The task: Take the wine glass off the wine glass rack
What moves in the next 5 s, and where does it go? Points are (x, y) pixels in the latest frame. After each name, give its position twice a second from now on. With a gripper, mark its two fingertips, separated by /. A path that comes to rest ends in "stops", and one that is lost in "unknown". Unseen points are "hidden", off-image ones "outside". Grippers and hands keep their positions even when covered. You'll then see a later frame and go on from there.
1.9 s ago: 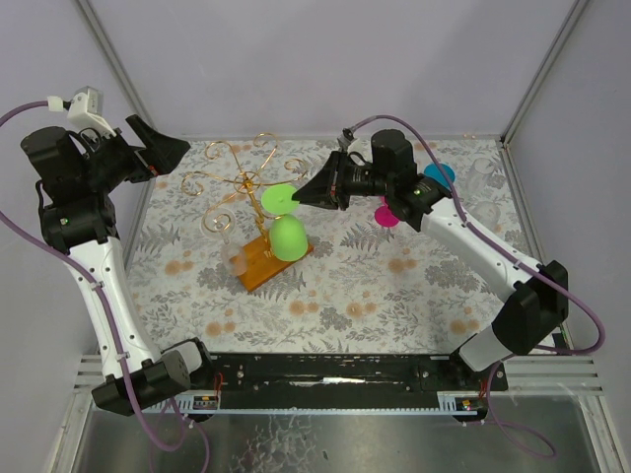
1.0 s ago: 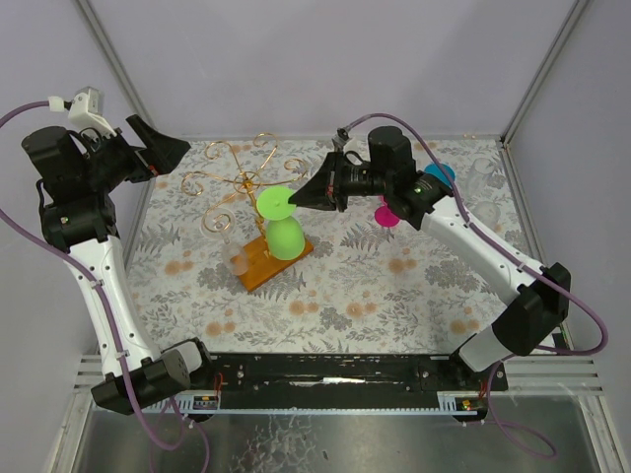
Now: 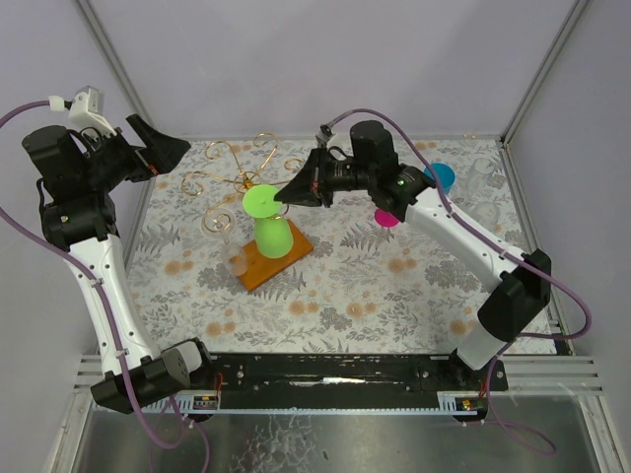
green plastic wine glass: (270, 225) (272, 217) (288, 203) (323, 212) (354, 204) (378, 203) (377, 202) (376, 189) (405, 158) (406, 136) (407, 167)
robot's left gripper: (158, 149)/(188, 142) (159, 149)/(189, 143) (160, 149)/(190, 143) (184, 114)/(207, 110) (321, 132)/(333, 130) (359, 178)/(371, 173) (368, 190)/(376, 184) (374, 194)/(374, 194) (393, 168)/(393, 168) (396, 165)/(396, 166) (386, 219)/(386, 220)
robot's right gripper: (276, 199)/(276, 199) (276, 188)/(276, 188) (294, 178)/(294, 178) (333, 189)/(333, 189) (363, 189)/(363, 189) (390, 196)/(390, 196) (387, 197)/(387, 197) (388, 186)/(388, 186) (417, 195)/(435, 209) (433, 197)/(452, 216) (431, 199)/(452, 223)

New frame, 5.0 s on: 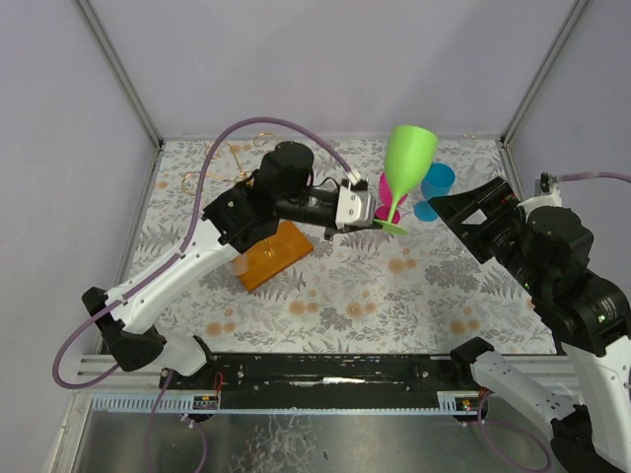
green plastic wine glass: (407, 169) (401, 217) (400, 235) (399, 236) (430, 226) (433, 214) (431, 222) (432, 226) stops
robot's left gripper: (385, 225)/(385, 226) (369, 259)/(368, 260) (364, 264)/(363, 265) (370, 260)/(363, 269) (395, 210)/(381, 253) (352, 68)/(379, 113) (253, 32)/(278, 40) (220, 30)/(240, 32) (213, 37)/(233, 39) (158, 46)/(181, 42) (140, 124)/(160, 113)
robot's right gripper: (430, 198)/(451, 223) (409, 193)/(432, 216) (394, 201)/(419, 223) (393, 208)/(417, 226) (425, 199)/(456, 213) (423, 198)/(455, 204) (421, 208)/(453, 214) (420, 214)/(453, 221) (419, 212)/(453, 220) (438, 105)/(478, 117) (370, 115)/(402, 124)

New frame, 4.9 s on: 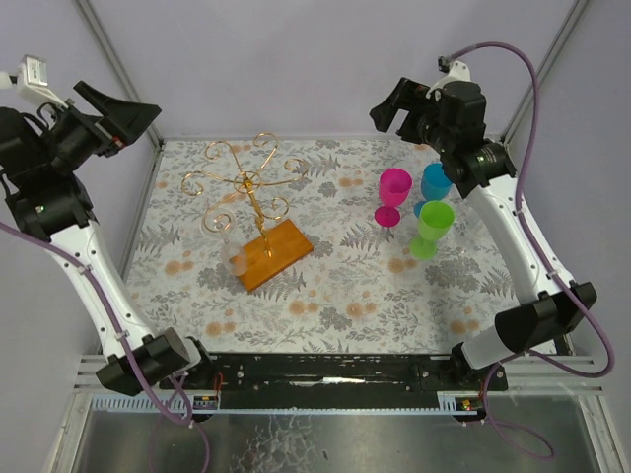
robot's left gripper: (137, 117)/(158, 105) (177, 190)/(188, 171) (192, 222)/(203, 201) (204, 234)/(210, 217) (210, 235)/(212, 224) (211, 231)/(212, 229) (212, 229)/(212, 228) (212, 227)/(212, 226) (211, 229)/(211, 228) (206, 224)/(206, 223) (203, 219)/(203, 218)
robot's right gripper: (373, 111)/(405, 120) (363, 125)/(393, 132) (358, 140)/(387, 147) (359, 142)/(389, 149) (359, 144)/(388, 150) stops

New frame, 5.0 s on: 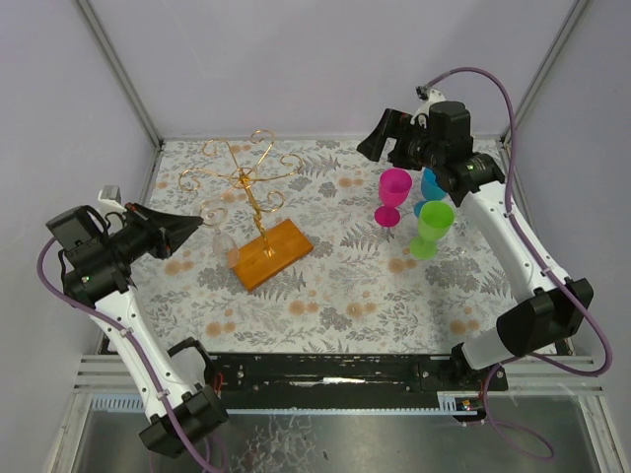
clear wine glass: (221, 236) (221, 239) (214, 235) (215, 231) (219, 228) (238, 223) (250, 225) (263, 239) (276, 242) (305, 229) (334, 204)
robot's left gripper: (203, 219)/(203, 218) (204, 226)/(204, 225) (196, 216)/(196, 215) (194, 211)/(194, 210) (202, 209)/(202, 209) (219, 204)/(219, 203) (235, 208)/(236, 207) (245, 227)/(245, 226) (258, 236)/(258, 236) (285, 228)/(285, 228) (312, 212)/(312, 213)
robot's right gripper: (359, 147)/(388, 154) (357, 147)/(386, 154) (353, 146)/(381, 152) (351, 140)/(380, 147) (351, 140)/(379, 147) (350, 140)/(378, 147) (356, 145)/(384, 152) (361, 146)/(390, 153) (363, 149)/(392, 157) (372, 134)/(403, 143) (380, 137)/(414, 148)

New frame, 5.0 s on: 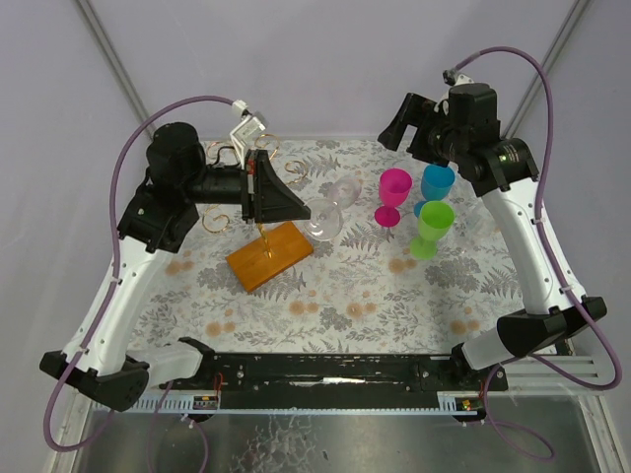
clear wine glass: (336, 202) (357, 195) (359, 191) (361, 197) (365, 206) (366, 211) (385, 206) (400, 212) (397, 218) (394, 223) (393, 228)
robot's left gripper: (314, 212)/(314, 213) (340, 228)/(340, 229) (343, 235)/(343, 236) (340, 247)/(339, 248) (337, 252)/(337, 253) (336, 256)/(335, 257) (343, 228)/(338, 258) (363, 166)/(379, 209) (331, 127)/(355, 149) (335, 138)/(356, 159) (336, 141)/(357, 163)
robot's right gripper: (381, 137)/(414, 149) (393, 134)/(427, 147) (390, 142)/(423, 157) (373, 155)/(402, 169) (366, 169)/(393, 183) (364, 178)/(381, 188) (382, 171)/(402, 177) (405, 188)/(427, 190) (395, 199)/(416, 196) (384, 202)/(404, 192) (383, 214)/(402, 204)

